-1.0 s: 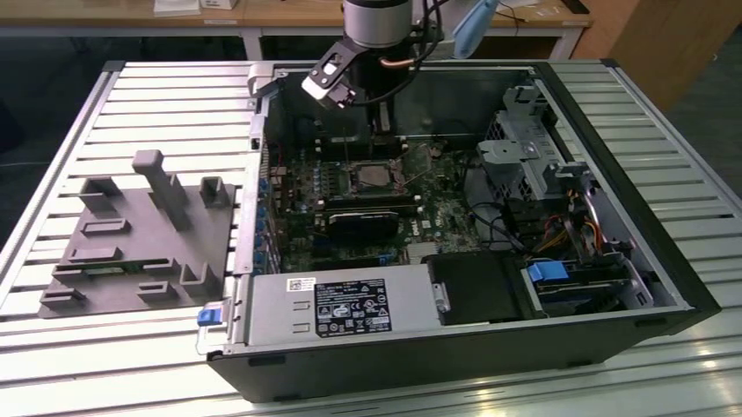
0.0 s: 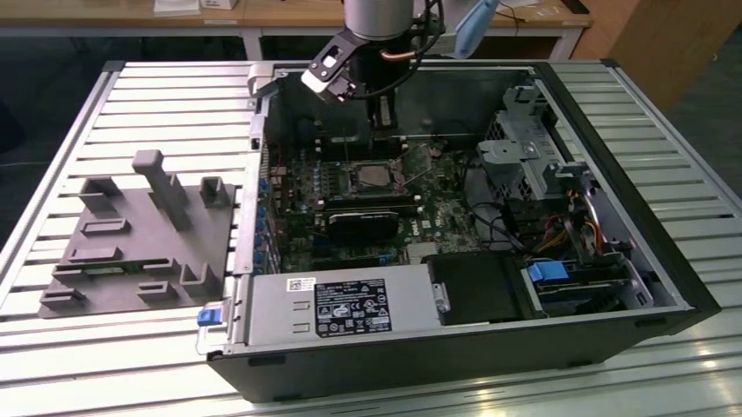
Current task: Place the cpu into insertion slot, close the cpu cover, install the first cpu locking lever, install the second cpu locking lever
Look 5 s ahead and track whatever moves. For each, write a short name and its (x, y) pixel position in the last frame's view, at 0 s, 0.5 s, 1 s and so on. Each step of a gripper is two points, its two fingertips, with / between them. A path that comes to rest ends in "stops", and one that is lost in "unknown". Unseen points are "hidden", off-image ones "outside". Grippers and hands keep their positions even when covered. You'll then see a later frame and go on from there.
gripper: (381, 149)/(381, 149) (387, 149)/(387, 148) (395, 148)/(395, 148) (405, 148)/(405, 148) (416, 147)/(416, 147) (427, 147)/(427, 147) (437, 147)/(437, 147) (444, 147)/(444, 147) (446, 148)/(446, 148) (445, 153)/(445, 153) (445, 156)/(445, 156)

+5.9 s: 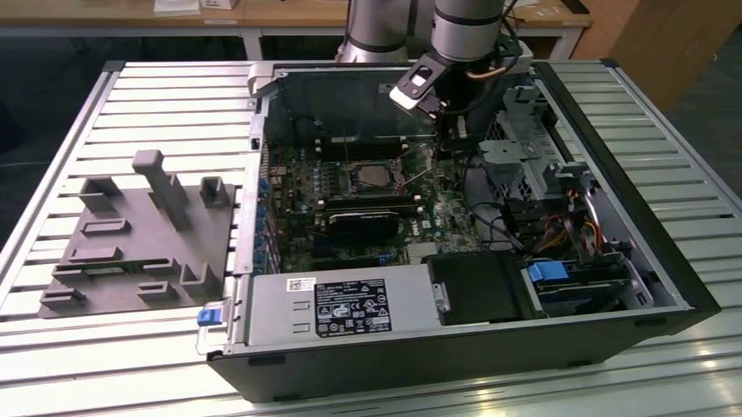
metal cpu socket cover: (414, 163) (413, 163) (412, 163) (411, 163) (409, 163) (406, 162) (401, 161) (395, 162) (388, 165) (377, 173) (374, 175)
gripper: (444, 159)/(444, 159) (443, 159)/(443, 159) (438, 160)/(438, 159) (430, 160)/(430, 160) (430, 160)/(430, 160) (426, 160)/(426, 160) (418, 160)/(418, 160) (410, 161)/(410, 161) stops

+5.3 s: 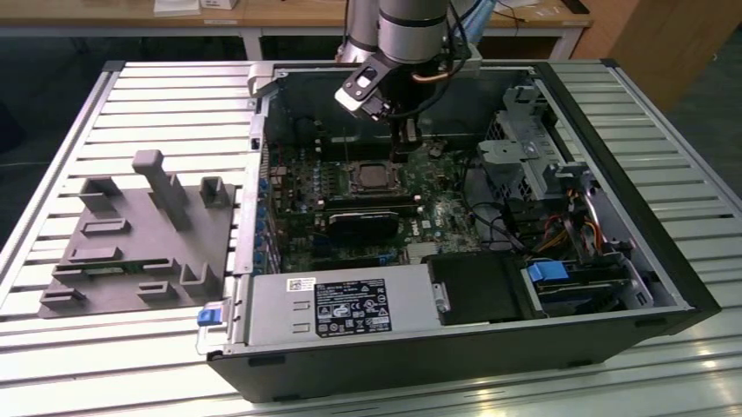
gripper: (401, 161)/(401, 161) (393, 163)/(393, 163) (387, 165)/(387, 165) (382, 167)/(382, 167) stops

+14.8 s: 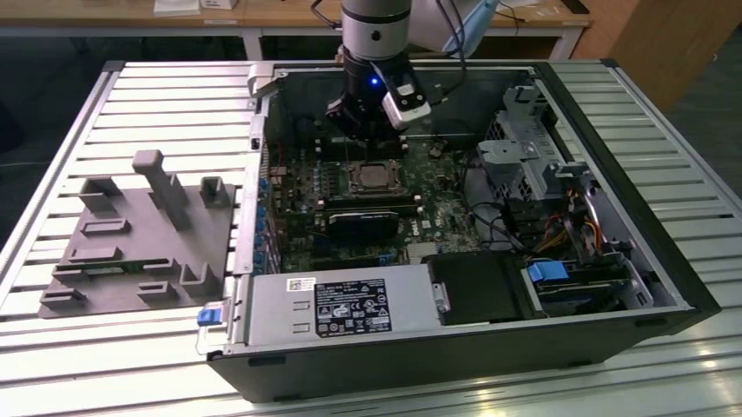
gripper: (374, 157)/(374, 157) (366, 157)/(366, 157) (357, 158)/(357, 158) (350, 158)/(350, 158) (345, 158)/(344, 158) (344, 156)/(344, 156) (345, 153)/(344, 153) (343, 151)/(343, 151) (340, 146)/(340, 146) (338, 139)/(338, 139) (337, 135)/(337, 135)

